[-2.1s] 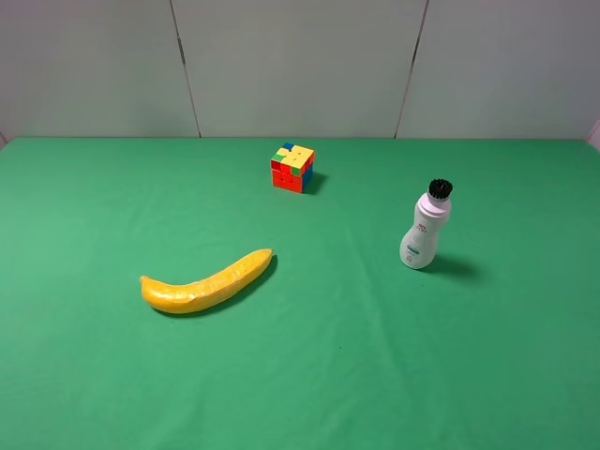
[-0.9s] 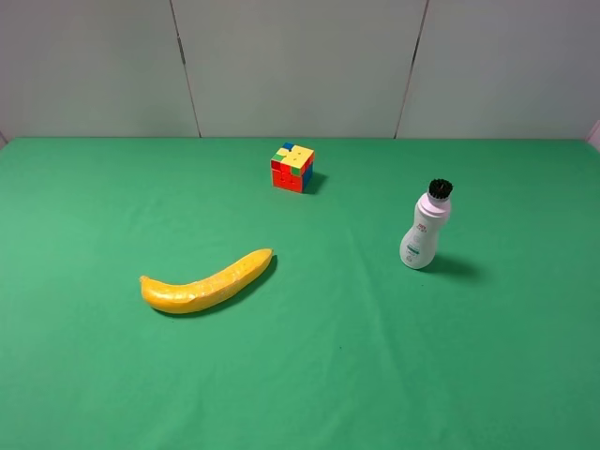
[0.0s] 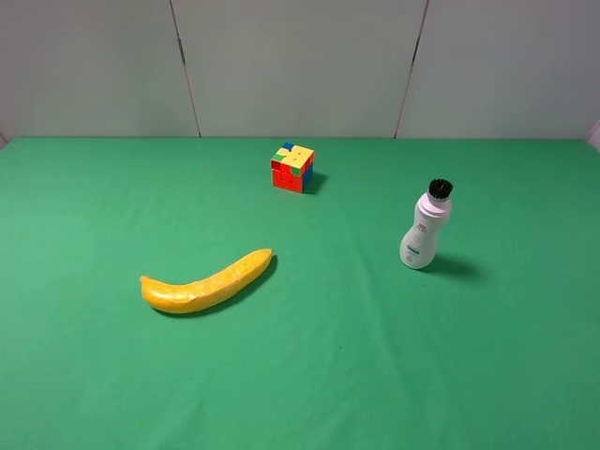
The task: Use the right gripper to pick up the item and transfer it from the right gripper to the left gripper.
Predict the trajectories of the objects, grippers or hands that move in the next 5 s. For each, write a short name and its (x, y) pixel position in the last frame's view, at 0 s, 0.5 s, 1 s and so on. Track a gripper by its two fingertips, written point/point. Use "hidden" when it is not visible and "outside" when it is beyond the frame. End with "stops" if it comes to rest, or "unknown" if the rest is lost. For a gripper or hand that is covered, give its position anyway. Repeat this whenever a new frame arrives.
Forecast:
white bottle with black brush cap: (425, 228) (425, 228) (425, 228) (425, 228) (425, 228) (425, 228) (425, 228) (425, 228) (430, 227) (433, 215) (411, 182)
right gripper: outside outside (472, 169)/(561, 157) (443, 173)/(525, 160) (414, 188)/(487, 174) (406, 210)/(474, 193) (400, 225)/(465, 206) (401, 227)/(464, 209) (411, 227)/(457, 211) (418, 213)/(450, 201) (398, 177)/(427, 170)

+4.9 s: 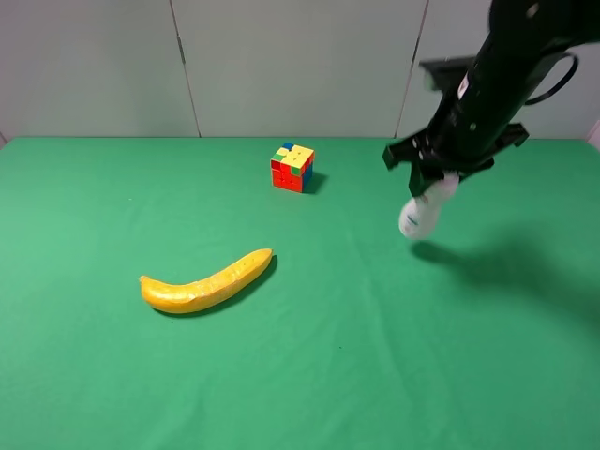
white bottle with black brush cap: (429, 198) (355, 133) (318, 109) (306, 108) (301, 115) (298, 119) (293, 122) (292, 123) (292, 124) (293, 132) (297, 147)
left gripper: outside outside outside outside outside outside outside outside (29, 162)/(0, 98) (95, 178)/(37, 110) (168, 203)/(121, 131)
right gripper: (415, 196)/(446, 185) (344, 116)/(368, 122) (310, 86)/(331, 99) (300, 85)/(319, 101) (295, 91)/(314, 108) (292, 95)/(311, 112) (289, 97)/(307, 113) (287, 97)/(306, 114) (287, 99)/(306, 116) (288, 107)/(307, 123) (291, 123)/(310, 138)

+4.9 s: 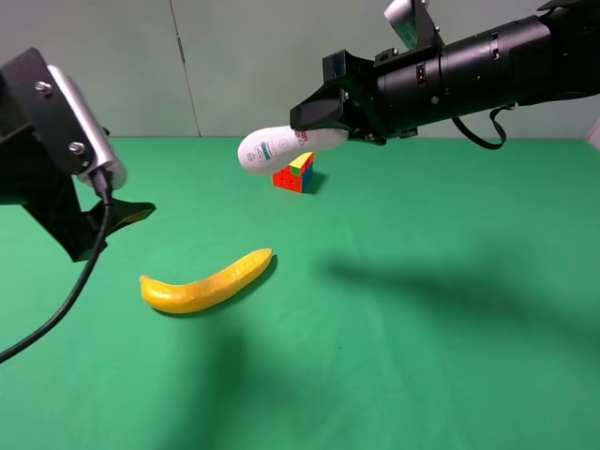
white bottle with black brush cap: (296, 144) (298, 153) (298, 157) (299, 156) (299, 156) (297, 158) (297, 159) (298, 158) stops
left gripper: (155, 207)/(106, 134) (212, 191)/(170, 123) (252, 180)/(214, 117) (279, 174)/(241, 114) (303, 170)/(265, 113) (310, 175)/(275, 119) (317, 176)/(281, 123) (316, 172)/(285, 127) (315, 169)/(288, 131) (314, 166)/(292, 134) (313, 164)/(293, 136)
right gripper: (291, 121)/(309, 136) (291, 131)/(310, 145) (292, 136)/(311, 149) (292, 135)/(311, 148) (292, 135)/(311, 148) (290, 137)/(308, 150) (290, 138)/(309, 151) (291, 136)/(310, 149) stops

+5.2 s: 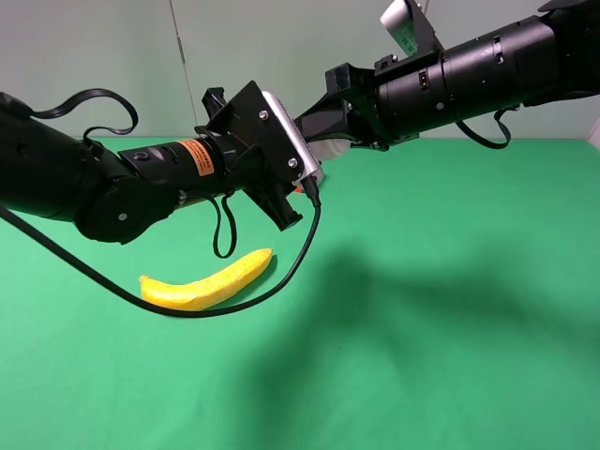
white bottle with black brush cap: (301, 155) (305, 138) (309, 128) stops
right gripper: (294, 132)/(313, 146) (286, 105)/(335, 128) (316, 40)/(382, 62) (413, 73)/(477, 94) (511, 106)/(572, 126) outside outside outside outside outside outside

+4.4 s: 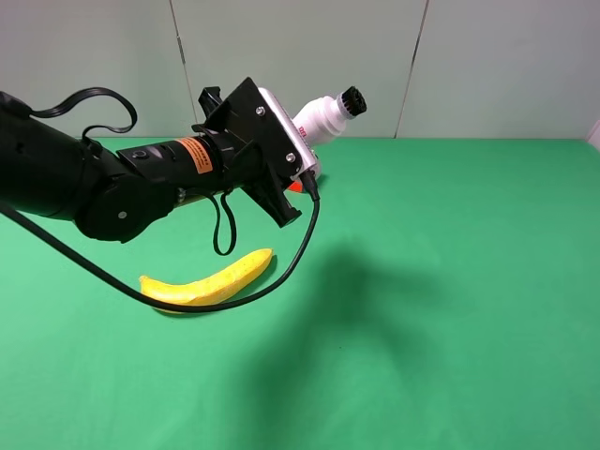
white bottle with black brush cap: (309, 128) (307, 128) (304, 128) (303, 128) (280, 121) (233, 106) (188, 96) (169, 135) (150, 174) (148, 195) (145, 206)
left gripper: (308, 155)/(290, 127) (306, 155)/(287, 128) (304, 155)/(285, 128) (303, 156)/(284, 128) (281, 150)/(261, 125) (234, 139)/(212, 117) (190, 131)/(166, 112) (175, 159)/(149, 146) (161, 187)/(133, 180) (160, 193)/(127, 186) (166, 193)/(113, 183)

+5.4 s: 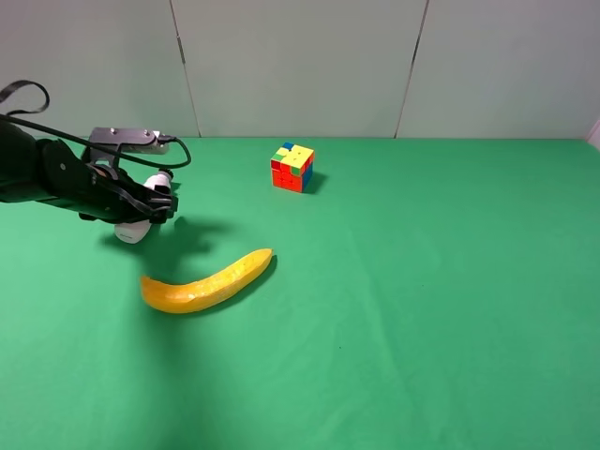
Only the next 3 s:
left gripper: (170, 189)/(97, 175) (129, 137)/(53, 123) (95, 94)/(16, 79) outside outside outside outside

